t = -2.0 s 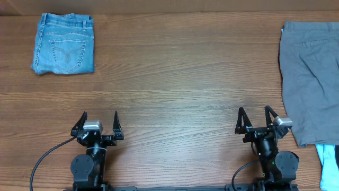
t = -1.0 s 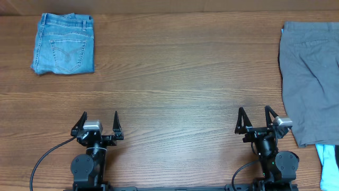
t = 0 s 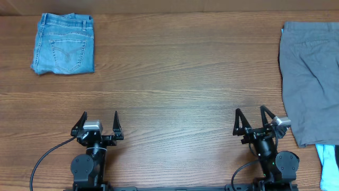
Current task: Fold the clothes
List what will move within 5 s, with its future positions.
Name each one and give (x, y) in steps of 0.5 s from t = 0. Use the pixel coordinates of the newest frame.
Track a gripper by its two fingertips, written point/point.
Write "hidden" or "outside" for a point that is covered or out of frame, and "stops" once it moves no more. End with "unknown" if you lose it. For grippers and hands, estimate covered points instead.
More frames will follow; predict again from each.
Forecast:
grey shorts: (316, 82) (316, 82) (316, 82) (316, 82) (316, 82) (316, 82) (316, 82) (316, 82) (317, 81) (308, 77) (252, 70)
robot's right gripper: (237, 110)/(260, 107) (237, 110)/(250, 110) (247, 103)/(268, 100) (261, 44)/(288, 53) (265, 32)/(290, 38) (276, 38)/(297, 43) (279, 42)/(294, 46) (288, 45)/(289, 45) (294, 39)/(294, 39) (282, 32)/(282, 32) (194, 41)/(194, 41)

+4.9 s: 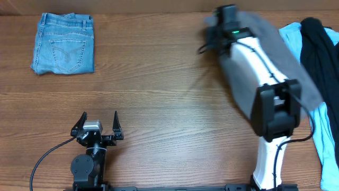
grey shorts: (267, 69) (194, 76) (172, 89) (172, 89) (172, 89) (172, 89) (172, 89) (174, 89) (180, 89) (184, 89) (184, 89)
robot's right gripper: (212, 37)/(212, 37) (138, 74)/(138, 74) (136, 82)/(160, 76) (213, 59)/(237, 66) (222, 72)/(236, 77) (222, 74)/(234, 78) (229, 77)/(229, 78) (233, 77)/(233, 77) (245, 75)/(245, 75) (251, 80)/(262, 87) (253, 67)/(274, 83)

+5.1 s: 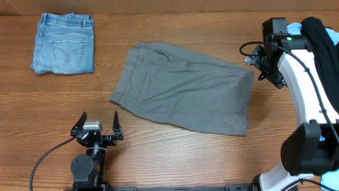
robot's left gripper: (86, 113)/(115, 112) (86, 113)/(115, 112) (91, 109)/(120, 111) (101, 96)/(129, 104) (114, 62)/(136, 66) (117, 71)/(136, 76) (116, 77)/(134, 82) (124, 76)/(140, 83) (135, 77)/(140, 79) (121, 73)/(139, 80) (118, 71)/(137, 78)
robot's right gripper: (255, 65)/(277, 81) (256, 63)/(278, 80) (259, 69)/(281, 86) (249, 80)/(270, 96) (242, 89)/(265, 103) (240, 92)/(264, 104) (239, 92)/(263, 104) (230, 100)/(251, 112) (227, 103)/(248, 115) stops

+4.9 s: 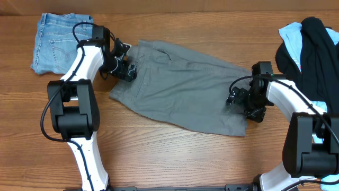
grey shorts: (183, 89) (183, 89) (179, 88) (158, 85) (169, 87) (177, 88) (175, 87) (163, 86) (158, 86) stops
robot's left gripper: (116, 71)/(135, 77) (127, 75)/(134, 78) (122, 78)/(122, 78) (102, 78)/(102, 78) (136, 53)/(136, 53) (174, 66)/(174, 66) (161, 66)/(161, 67) (96, 65)/(117, 64) (82, 67)/(108, 65) (82, 79)/(103, 76) (93, 85)/(109, 82)
robot's right gripper: (227, 104)/(248, 117) (227, 104)/(248, 117) (226, 103)/(246, 116) (222, 98)/(241, 111) (216, 95)/(235, 107) (216, 95)/(235, 107) (216, 96)/(235, 108) stops

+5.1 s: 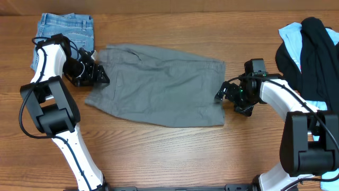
grey shorts: (158, 86) (162, 87) (156, 87) (163, 87) (187, 95) (200, 101) (202, 104) (202, 104) (204, 103) (208, 102) (208, 102)
robot's left gripper: (97, 85)/(109, 82) (113, 87)/(113, 87) (97, 74)/(97, 74) (136, 60)/(136, 60) (190, 80)/(190, 80) (211, 103)/(211, 103) (206, 88)/(227, 103) (125, 54)/(150, 53) stops
robot's right gripper: (216, 98)/(235, 110) (216, 99)/(235, 111) (216, 99)/(235, 111) (215, 95)/(233, 107) (215, 93)/(233, 107) (229, 97)/(236, 103) (252, 79)/(268, 94) (196, 88)/(219, 89) (209, 90)/(209, 90) (250, 84)/(262, 89) (229, 81)/(241, 88)

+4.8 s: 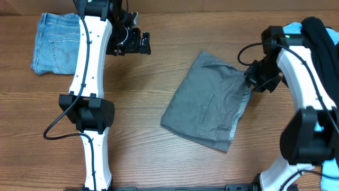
grey shorts: (208, 102) (208, 102) (209, 103) (212, 109) (213, 112) (220, 112) (221, 112) (221, 112) (223, 116) stops
robot's left gripper: (125, 54)/(150, 53) (125, 54)/(150, 53) (125, 54)/(150, 53) (125, 54)/(150, 53) (125, 54)/(150, 53) (125, 54)/(150, 53) (125, 54)/(149, 53) (124, 54)/(148, 53) (123, 54)/(148, 53) (126, 54)/(151, 55) (157, 81)/(176, 83)
robot's right gripper: (249, 87)/(253, 90) (209, 99)/(220, 104) (212, 122)/(220, 125) (237, 135)/(241, 137) (240, 102)/(245, 106) (252, 112)/(252, 112) (261, 116)/(261, 116) (235, 133)/(241, 135) (234, 155)/(238, 157) (232, 119)/(257, 136) (260, 95)/(284, 116)

